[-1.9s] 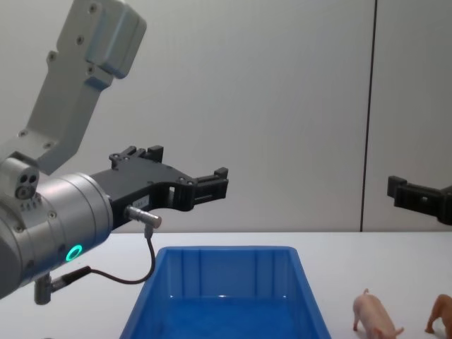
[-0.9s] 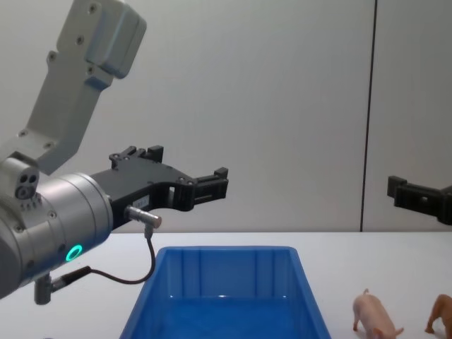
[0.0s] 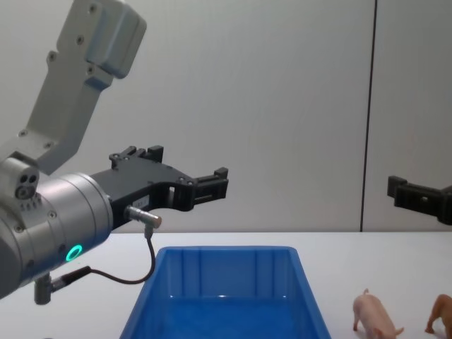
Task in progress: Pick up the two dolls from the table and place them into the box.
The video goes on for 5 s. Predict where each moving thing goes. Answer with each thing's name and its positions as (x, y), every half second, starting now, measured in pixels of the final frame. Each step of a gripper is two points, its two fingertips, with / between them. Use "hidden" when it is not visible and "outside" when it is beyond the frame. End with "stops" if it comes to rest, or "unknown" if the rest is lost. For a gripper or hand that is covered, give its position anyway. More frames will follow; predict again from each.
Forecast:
brown toy lion: (445, 317) (445, 317) (445, 317) (445, 317) (445, 317) (445, 317) (435, 277) (404, 229) (331, 215) (267, 309) (227, 337)
right gripper: (393, 188)/(451, 178) (403, 201)/(451, 190) (417, 230)/(451, 218) (432, 270)/(451, 255) (441, 302)/(451, 287) (441, 321)/(451, 312) (426, 282)/(446, 276) (390, 231)/(418, 226) (319, 218)/(346, 212) (254, 234)/(292, 222) (249, 245)/(301, 229)

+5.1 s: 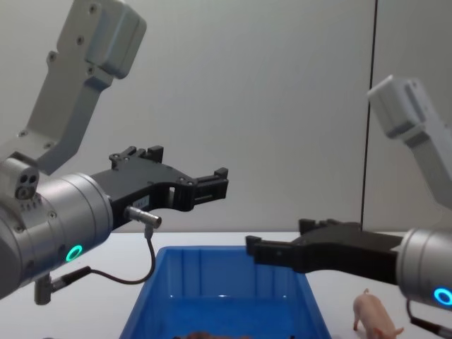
pink toy pig: (375, 319) (375, 319) (375, 319) (375, 319) (375, 319) (370, 319) (370, 304) (354, 253) (305, 226) (233, 305) (220, 312)
right gripper: (251, 246)/(306, 230) (296, 243)/(358, 224) (343, 270)/(411, 251) (361, 297)/(429, 279) (349, 318)/(409, 304) (355, 335)/(394, 333) (363, 328)/(396, 324) (348, 277)/(379, 272) (300, 231)/(332, 223) (240, 228)/(282, 214) (262, 229)/(314, 215)

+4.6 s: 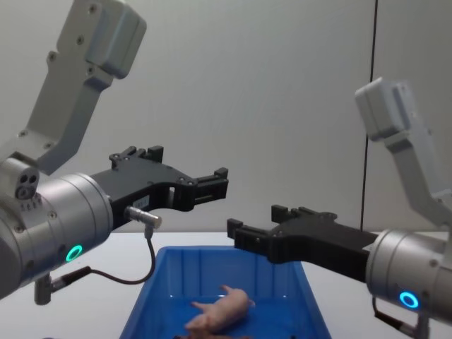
left gripper: (157, 155)/(222, 181) (157, 155)/(222, 181) (157, 155)/(222, 181) (155, 156)/(220, 182) (138, 163)/(203, 188) (93, 185)/(157, 210) (51, 222)/(114, 249) (33, 264)/(93, 292) (32, 300)/(88, 325) (32, 321)/(80, 337) (31, 336)/(67, 338)
right gripper: (233, 230)/(278, 215) (269, 229)/(323, 215) (306, 228)/(367, 215) (345, 230)/(413, 218) (361, 230)/(432, 219) (366, 230)/(438, 219) stops

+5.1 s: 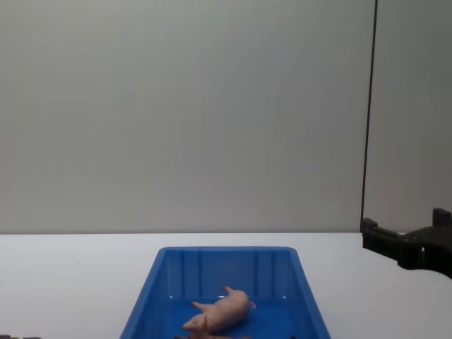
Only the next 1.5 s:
left gripper: (31, 338)/(64, 338) (67, 287)/(98, 290) (103, 235)/(132, 240) (124, 203)/(153, 210)

